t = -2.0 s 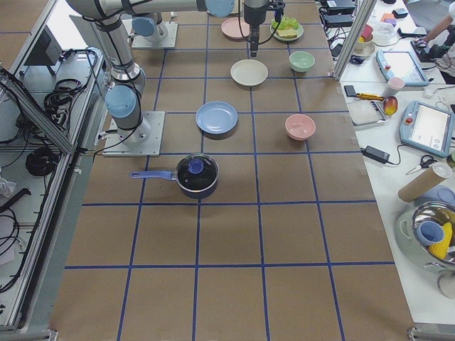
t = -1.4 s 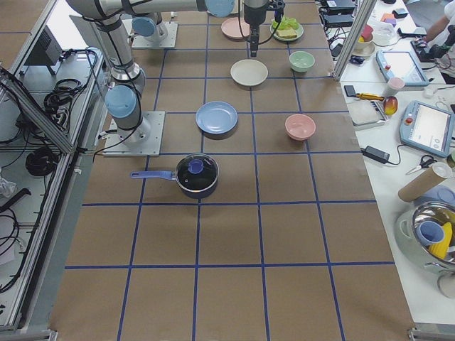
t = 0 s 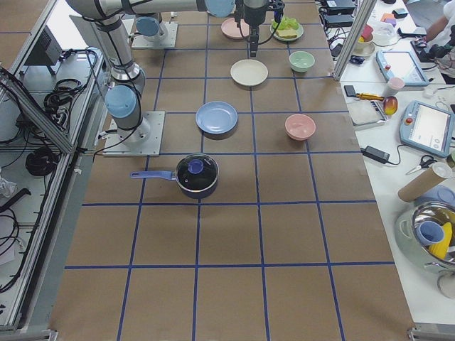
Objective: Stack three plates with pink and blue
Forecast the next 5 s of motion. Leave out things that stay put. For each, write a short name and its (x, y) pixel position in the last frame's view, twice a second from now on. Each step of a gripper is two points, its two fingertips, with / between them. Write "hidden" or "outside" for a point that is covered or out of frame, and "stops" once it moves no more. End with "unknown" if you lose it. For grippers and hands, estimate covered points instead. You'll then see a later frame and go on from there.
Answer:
pink plate: (237, 28) (237, 28) (237, 28) (239, 27) (241, 26) (243, 25) (245, 30) (247, 37) (250, 45) (250, 52) (247, 60)
robot's left gripper: (241, 19)/(239, 27) (241, 27)/(238, 34) (242, 32)/(239, 39) (240, 31)/(238, 38) (236, 35)/(235, 38) (236, 35)/(236, 36) (246, 32)/(246, 33) (247, 42)/(247, 43) (244, 55)/(244, 56) (241, 70)/(241, 70) (238, 74)/(238, 75)

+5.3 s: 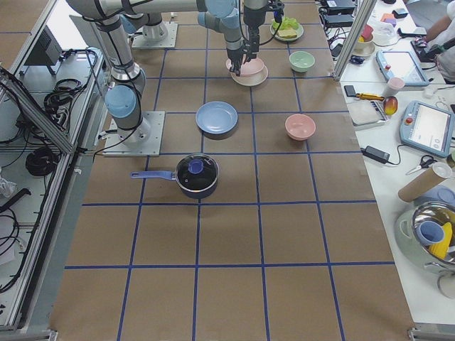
robot's left gripper: (239, 74)/(239, 74) (241, 76)/(241, 76) (241, 76)/(241, 78) (246, 66)/(242, 74) (257, 38)/(253, 51) (263, 14)/(261, 25) outside/(256, 7) outside outside stops
robot's right gripper: (252, 43)/(254, 58) (252, 43)/(254, 58) (252, 43)/(254, 57) (253, 44)/(254, 58) (250, 56)/(250, 71) (236, 78)/(236, 93) (220, 104)/(220, 120) (210, 119)/(209, 134) (212, 122)/(210, 136) (216, 129)/(214, 140) (216, 131)/(215, 138)

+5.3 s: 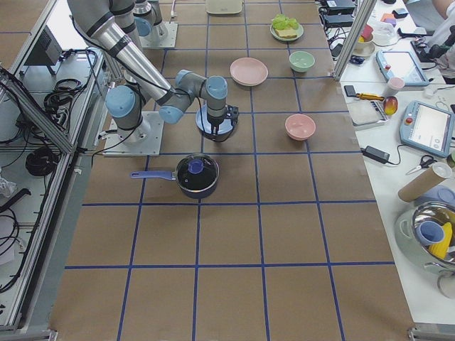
blue plate: (216, 118) (224, 111) (232, 103) (241, 91) (247, 77) (248, 70) stops
robot's right gripper: (216, 132)/(215, 137) (216, 133)/(216, 135) (228, 123)/(228, 124) (242, 108)/(242, 109) (244, 84)/(244, 85) (246, 78)/(246, 79) (249, 78)/(249, 79) (255, 70)/(256, 81) (262, 51)/(264, 65) (252, 46)/(253, 57) (238, 52)/(236, 64)

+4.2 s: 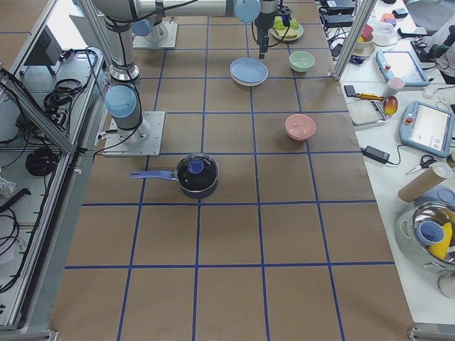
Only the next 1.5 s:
robot's right gripper: (259, 45)/(261, 58) (244, 50)/(244, 61) (239, 49)/(237, 61) (250, 41)/(249, 54)

